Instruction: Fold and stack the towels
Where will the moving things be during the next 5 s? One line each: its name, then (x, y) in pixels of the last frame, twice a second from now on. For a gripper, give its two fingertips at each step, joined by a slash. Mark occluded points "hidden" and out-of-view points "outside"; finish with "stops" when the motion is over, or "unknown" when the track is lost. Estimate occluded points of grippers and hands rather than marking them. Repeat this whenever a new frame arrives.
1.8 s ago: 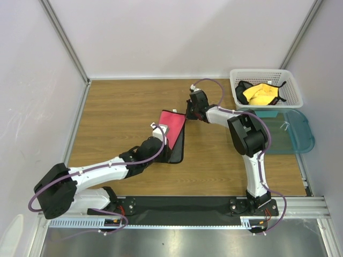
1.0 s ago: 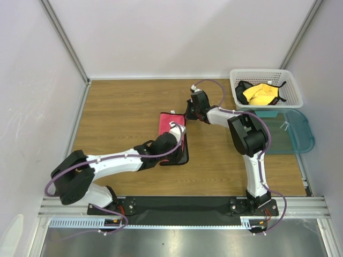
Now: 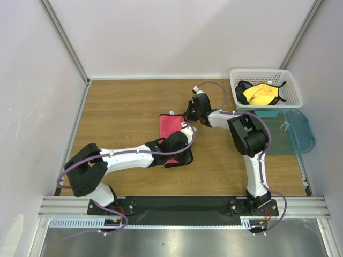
robot's left gripper: (189, 156)/(189, 156) (196, 155)/(196, 155) (196, 156)/(199, 158) (179, 144)/(193, 151) (167, 158)/(175, 159) (181, 160)/(182, 160) (176, 163)/(177, 163) (165, 157)/(166, 157) (176, 157)/(179, 159) (181, 162)/(187, 166) (183, 161)/(185, 162)
robot's right gripper: (185, 116)/(185, 116) (185, 116)/(185, 116) (185, 116)/(185, 116) (180, 117)/(189, 118) (189, 124)/(196, 124) (194, 143)/(195, 143) (194, 148)/(194, 148) (190, 152)/(190, 152) (189, 147)/(190, 147) (185, 147)/(186, 147) (185, 148)/(186, 148)

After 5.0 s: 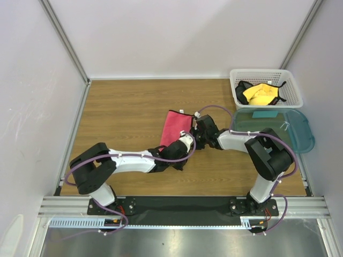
red towel with black trim: (176, 137) (174, 139) (170, 137) (169, 138) (167, 138) (164, 136) stops
robot's left gripper: (183, 162)/(185, 163) (174, 164)/(175, 165) (148, 147)/(150, 147) (147, 152)/(151, 151) (143, 152)/(145, 151) (140, 139)/(142, 138) (145, 126)/(148, 125) (146, 135)/(147, 135) (145, 136)/(146, 135) (139, 136)/(144, 135) (136, 133)/(146, 131)
robot's right gripper: (185, 147)/(186, 148) (187, 138)/(192, 139) (191, 117)/(199, 118) (187, 118)/(195, 117) (186, 125)/(192, 124) (192, 141)/(193, 141) (191, 146)/(197, 147) (188, 133)/(196, 133) (186, 138)/(193, 138) (187, 136)/(188, 136) (190, 136)/(190, 136)

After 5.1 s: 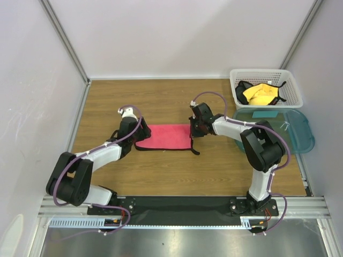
red towel with black trim: (164, 138) (169, 136) (172, 135) (172, 135) (172, 135) (171, 134) (170, 133) (170, 131) (168, 130) (163, 133) (161, 136)
robot's left gripper: (140, 133)/(150, 130) (133, 136)/(147, 132) (145, 134)/(160, 133) (163, 131)/(177, 130) (175, 136)/(186, 132) (175, 135)/(185, 131) (173, 137)/(184, 132) (175, 136)/(185, 132) (151, 123)/(163, 118) (130, 143)/(143, 136) (124, 149)/(137, 142)
robot's right gripper: (191, 136)/(191, 136) (196, 133)/(196, 133) (197, 129)/(197, 129) (193, 128)/(193, 128) (193, 128)/(193, 128) (191, 124)/(191, 124) (191, 124)/(191, 124) (188, 120)/(188, 120) (185, 114)/(185, 114) (167, 121)/(167, 121) (156, 129)/(156, 129)

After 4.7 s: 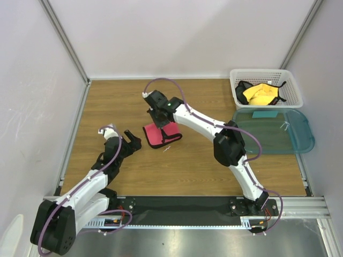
red towel with black trim: (162, 134) (160, 137) (157, 137) (154, 137) (152, 139) (152, 139) (152, 137) (152, 137) (151, 136) (150, 137) (150, 139)
robot's left gripper: (126, 146)/(139, 139) (123, 150)/(136, 142) (123, 151)/(136, 143) (123, 151)/(136, 143) (121, 151)/(134, 143) (121, 150)/(133, 142) (135, 126)/(144, 121) (143, 128)/(149, 122) (140, 128)/(149, 122) (131, 119)/(142, 113) (131, 139)/(143, 132)
robot's right gripper: (160, 126)/(160, 126) (154, 133)/(154, 133) (149, 133)/(149, 133) (146, 137)/(146, 137) (141, 139)/(144, 138) (148, 129)/(156, 128) (171, 121)/(175, 121) (168, 120)/(171, 120) (159, 128)/(162, 128) (161, 136)/(162, 136) (159, 144)/(160, 144)

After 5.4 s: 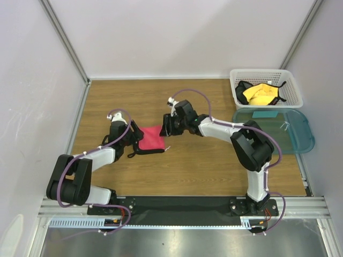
red towel with black trim: (150, 140) (150, 140) (150, 140) (153, 139) (166, 137) (208, 132) (236, 127) (248, 127) (252, 129) (255, 132) (255, 133)
robot's right gripper: (160, 136)/(166, 135) (160, 135)/(169, 134) (156, 136)/(163, 136) (160, 137)/(160, 137) (178, 131)/(178, 131) (218, 123)/(218, 123) (247, 116)/(247, 116) (261, 125)/(261, 125) (263, 124)/(263, 124) (264, 130)/(264, 130) (257, 117)/(276, 115)

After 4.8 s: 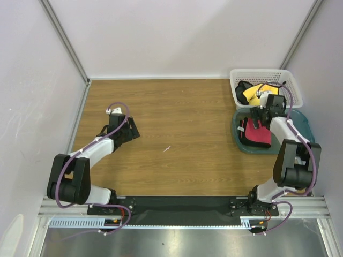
robot's left gripper: (125, 138)/(138, 133) (125, 137)/(138, 132) (125, 137)/(138, 132) (125, 137)/(138, 132) (126, 137)/(138, 133) (125, 126)/(139, 121) (112, 95)/(130, 91) (114, 103)/(132, 100) (115, 109)/(133, 105) (114, 113)/(132, 109) (113, 113)/(131, 109)
robot's right gripper: (259, 124)/(277, 120) (256, 119)/(262, 120) (249, 128)/(249, 128) (241, 132)/(241, 132) (250, 134)/(250, 134) (250, 105)/(269, 107) (266, 77)/(287, 83) (281, 70)/(298, 79) (275, 83)/(288, 91) (271, 87)/(281, 94) (272, 93)/(274, 94)

